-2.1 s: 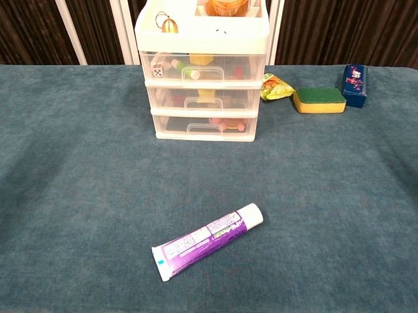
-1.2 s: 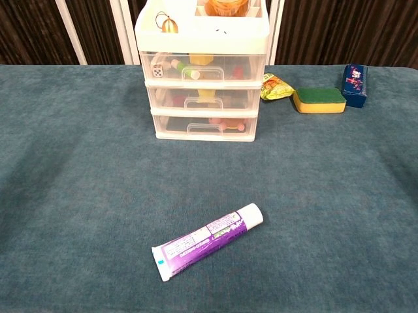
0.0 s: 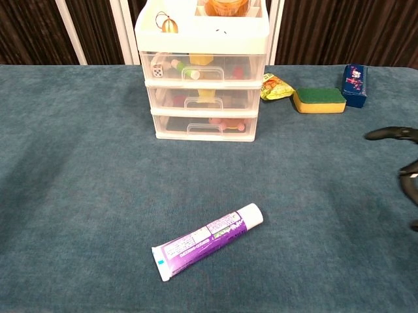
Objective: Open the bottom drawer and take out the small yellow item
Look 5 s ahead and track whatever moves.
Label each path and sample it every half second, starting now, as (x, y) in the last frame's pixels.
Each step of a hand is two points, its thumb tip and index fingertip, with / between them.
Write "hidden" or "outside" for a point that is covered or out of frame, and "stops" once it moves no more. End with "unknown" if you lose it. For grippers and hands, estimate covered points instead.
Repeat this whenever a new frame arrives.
five-fingered robot hand: (412, 225)/(367, 136) (285, 191)/(270, 142) (235, 168)/(234, 122) (209, 157)/(215, 114) (194, 149)/(204, 111) (185, 143)/(198, 107) (178, 141)/(191, 107) (182, 136)/(190, 105) (178, 137)/(187, 106) (173, 137)/(184, 106) (169, 140)/(180, 109)

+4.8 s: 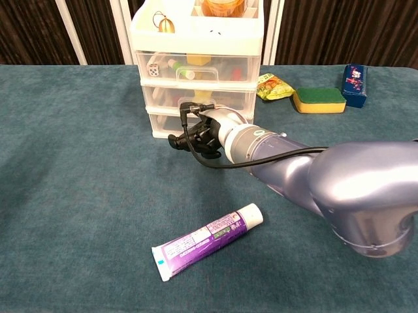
clear plastic drawer: (201, 95) (199, 97) (197, 100) (195, 106) (193, 108) (193, 110) stops
small yellow packet: (202, 97) (200, 102) (198, 105) (194, 112) (192, 115) (191, 118) stops
five-fingered robot hand: (170, 137)/(182, 106) (168, 144)/(178, 112) (167, 150)/(176, 116) (162, 161)/(170, 125) (160, 166)/(167, 128) (161, 175)/(165, 138) (159, 171)/(161, 129) (160, 150)/(161, 105) (172, 142)/(171, 98) (177, 148)/(175, 106) (178, 150)/(172, 115)

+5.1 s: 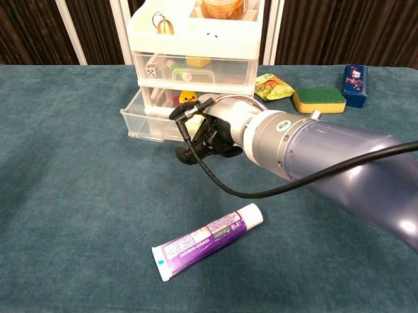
clear plastic drawer: (191, 114) (190, 118) (190, 121) (189, 124) stops
small yellow packet: (192, 122) (192, 127) (191, 130) (190, 132) stops
five-fingered robot hand: (178, 150)/(171, 117) (179, 157)/(171, 124) (181, 161)/(171, 129) (182, 164)/(171, 132) (181, 164)/(169, 133) (178, 152)/(167, 122) (190, 125)/(172, 78) (204, 113)/(170, 55) (204, 123)/(152, 74) (210, 125)/(154, 90) (210, 123)/(152, 100)

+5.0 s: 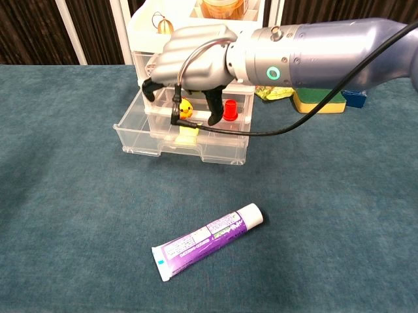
small yellow packet: (188, 133) (188, 133) (188, 133) (188, 133) (188, 132) (183, 132) (183, 132) (184, 132) (183, 131) (180, 125) (194, 98)
five-fingered robot hand: (210, 123)/(152, 100) (207, 136)/(148, 118) (208, 137)/(155, 123) (207, 139)/(163, 127) (200, 140)/(164, 130) (194, 139)/(162, 131) (192, 135)/(170, 129) (192, 134)/(173, 130) (192, 135)/(174, 130) (188, 130)/(171, 122) (202, 105)/(181, 95)

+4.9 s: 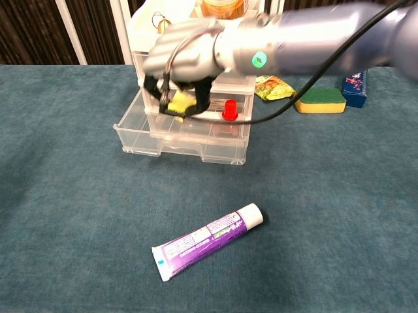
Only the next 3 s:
small yellow packet: (180, 105) (250, 70) (294, 115) (316, 154) (310, 173) stops
five-fingered robot hand: (187, 113)/(167, 102) (263, 75)/(237, 64) (306, 120)/(284, 111) (329, 154)/(297, 139) (339, 154)/(286, 125) (376, 116)/(320, 73) outside

